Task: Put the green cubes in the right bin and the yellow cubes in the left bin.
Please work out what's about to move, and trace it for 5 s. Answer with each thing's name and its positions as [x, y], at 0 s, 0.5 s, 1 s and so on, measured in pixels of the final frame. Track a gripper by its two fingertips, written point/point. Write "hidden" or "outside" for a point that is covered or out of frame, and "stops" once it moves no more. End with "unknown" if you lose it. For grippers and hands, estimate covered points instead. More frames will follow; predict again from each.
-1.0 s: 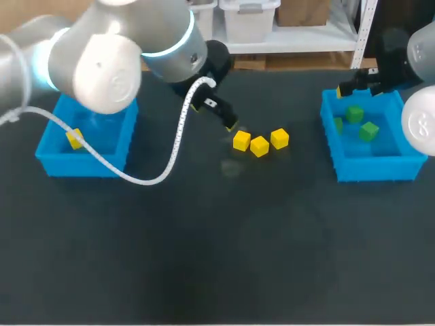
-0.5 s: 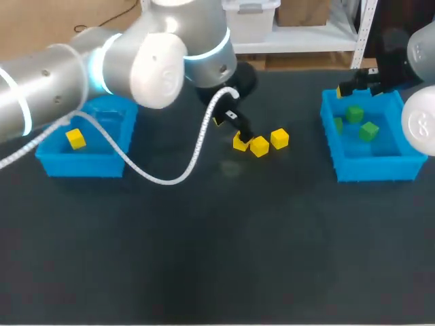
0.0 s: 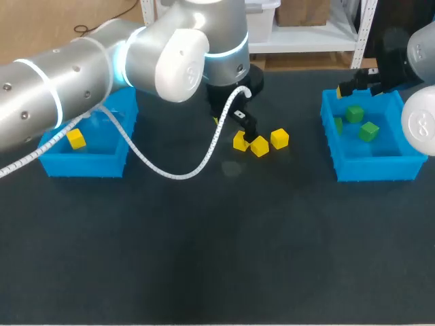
yellow cube: [241, 141] [239, 137] [219, 115] [199, 94] [107, 90] [106, 119] [106, 149] [106, 161] stops
yellow cube: [259, 146] [262, 147] [262, 147] [262, 147] [262, 147] [262, 147] [262, 147] [262, 147] [262, 147] [260, 142] [228, 112]
robot's left gripper: [222, 126]/[247, 145] [224, 130]/[243, 144] [229, 123]/[238, 129] [192, 93]/[203, 98] [98, 89]/[112, 93] [113, 86]/[151, 98] [218, 111]/[250, 130] [244, 134]/[265, 159] [247, 135]/[268, 158] [251, 140]/[261, 151] [232, 110]/[241, 117]

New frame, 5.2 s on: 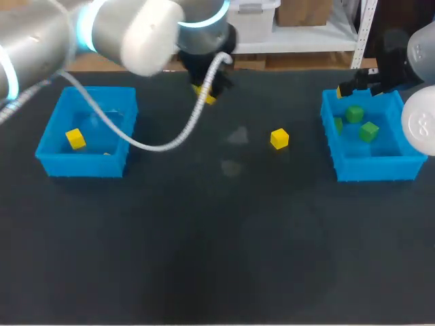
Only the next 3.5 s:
yellow cube: [208, 94] [129, 125] [77, 148] [70, 156] stops
yellow cube: [279, 139] [279, 139] [279, 139] [279, 139] [279, 139] [276, 131] [266, 111] [256, 91]
robot's left gripper: [201, 92]/[211, 99] [103, 92]/[116, 97] [111, 96]/[145, 112] [213, 101]/[241, 122] [247, 111]/[268, 133] [264, 118]/[285, 140] [270, 132]/[281, 144] [251, 88]/[259, 95]

